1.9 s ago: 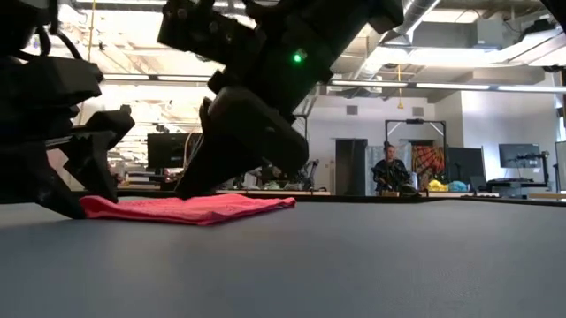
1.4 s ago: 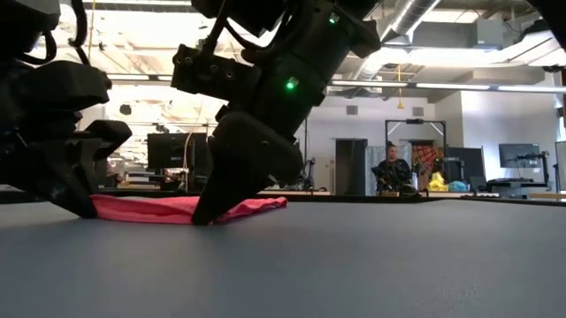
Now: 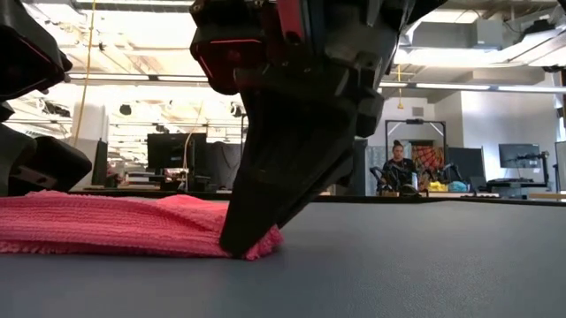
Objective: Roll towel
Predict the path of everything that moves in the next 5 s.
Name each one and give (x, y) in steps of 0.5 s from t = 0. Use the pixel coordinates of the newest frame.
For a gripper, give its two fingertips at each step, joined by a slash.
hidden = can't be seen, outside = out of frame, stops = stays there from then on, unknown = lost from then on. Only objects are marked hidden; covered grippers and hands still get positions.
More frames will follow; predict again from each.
pink towel: (133, 226) (131, 219) (130, 213) (128, 206) (126, 206) (122, 208) (117, 208) (114, 212) (112, 216) stops
robot's left gripper: outside outside outside outside (1, 206)/(1, 206) (3, 213)/(3, 213) (8, 212)/(8, 212) outside outside outside outside
robot's right gripper: (255, 311)/(257, 311) (266, 273)/(273, 273) (207, 133)/(215, 140) (187, 171)/(200, 153) (250, 237)/(244, 183) (200, 294)/(215, 218) (186, 264)/(204, 217) (197, 241)/(198, 239) (183, 279)/(184, 276) (184, 284)/(186, 282) (182, 289)/(183, 288)

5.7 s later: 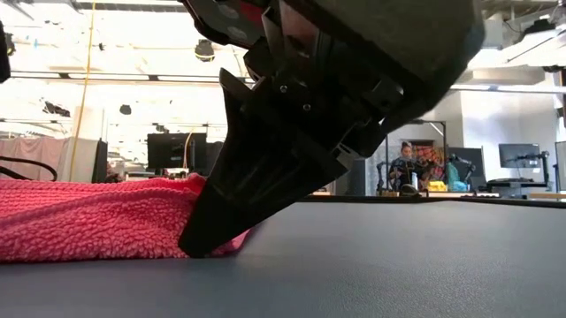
pink towel: (111, 220) (111, 221) (111, 221) (111, 221) (113, 220) (115, 220) (124, 228) (126, 225) (128, 221) (136, 225) (143, 229)
robot's right gripper: (180, 292)/(182, 291) (180, 296)/(182, 294) (179, 296)/(182, 294) (191, 316)/(194, 315) outside (200, 316)/(204, 316) (202, 283)/(207, 284) (227, 281)/(232, 283) (220, 269)/(225, 270) (223, 269)/(228, 270) (233, 278)/(247, 282)

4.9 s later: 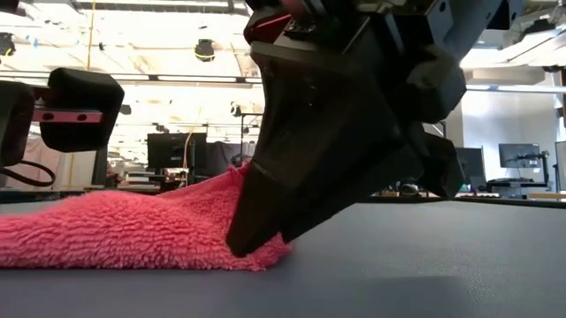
pink towel: (141, 228) (152, 230) (163, 225) (161, 223) (159, 227) stops
robot's left gripper: outside (12, 224)/(12, 224) (40, 216)/(40, 216) (56, 216)/(56, 216) (50, 219)/(50, 219) (49, 208)/(49, 208) outside outside (7, 244)/(7, 244) (7, 245)/(7, 245) outside
robot's right gripper: (225, 274)/(233, 276) (220, 269)/(265, 285) (246, 156)/(301, 196) outside/(123, 97) (151, 199)/(192, 213) (178, 219)/(209, 221) (213, 235)/(235, 226) (228, 241)/(246, 234) (217, 196)/(239, 197) (220, 194)/(244, 195) (263, 315)/(271, 272)

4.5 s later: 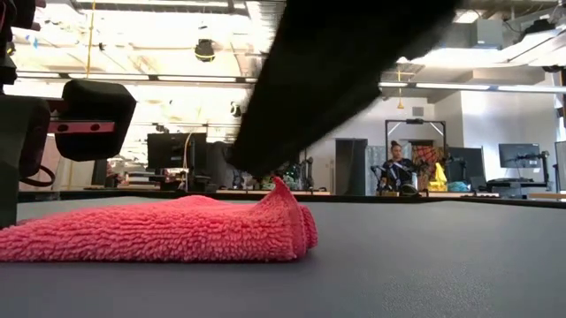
pink towel: (161, 230) (159, 230) (156, 233) (153, 232) (126, 224) (103, 213) (83, 210) (81, 208) stops
robot's left gripper: (7, 245)/(7, 245) outside (33, 246)/outside (6, 283)/outside outside outside outside outside outside outside outside
robot's right gripper: (220, 194)/(244, 195) (263, 315)/(271, 272) (271, 315)/(277, 284) (266, 302)/(273, 289) (253, 288)/(254, 288) (219, 273)/(221, 273) (182, 280)/(185, 280) (160, 245)/(163, 248) (154, 237)/(157, 241) (145, 226)/(148, 229) (146, 223)/(149, 226)

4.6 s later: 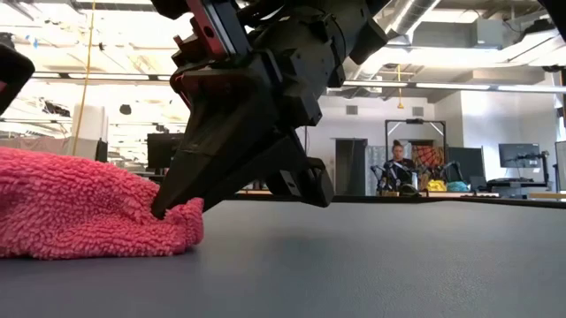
pink towel: (80, 208) (80, 207) (80, 206) (78, 205) (76, 204) (69, 204) (60, 204) (54, 210) (53, 213) (71, 202) (74, 204)
robot's right gripper: (145, 225)/(149, 228) (146, 223)/(149, 226) (145, 222)/(149, 225) (148, 224)/(151, 227) (113, 195)/(120, 202) (113, 158)/(141, 203) (110, 138)/(124, 154) (129, 202)/(139, 205) (164, 232)/(168, 232) (196, 210)/(198, 210) (196, 175)/(207, 174)

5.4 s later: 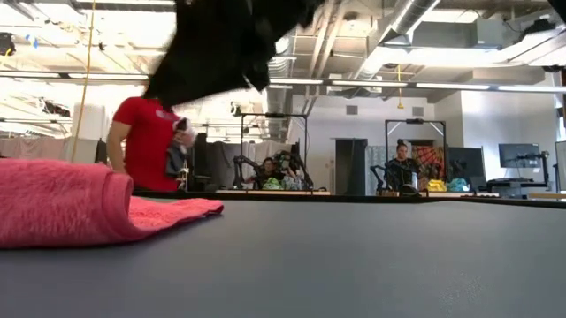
pink towel: (73, 206) (76, 207) (78, 208) (78, 214) (79, 214) (80, 216) (80, 216) (81, 215) (87, 218) (96, 219) (102, 215)
robot's left gripper: outside outside outside outside outside outside outside outside (7, 170)/(7, 170) (13, 217)/(13, 217) (4, 223)/(4, 223)
robot's right gripper: (139, 99)/(160, 109) (54, 71)/(90, 84) (40, 124)/(88, 132) (46, 193)/(101, 191) (30, 216)/(88, 212) (90, 246)/(95, 247) (100, 249)/(106, 251) (110, 253)/(117, 255) (115, 252)/(121, 254) (93, 246)/(112, 251) (140, 209)/(176, 222)

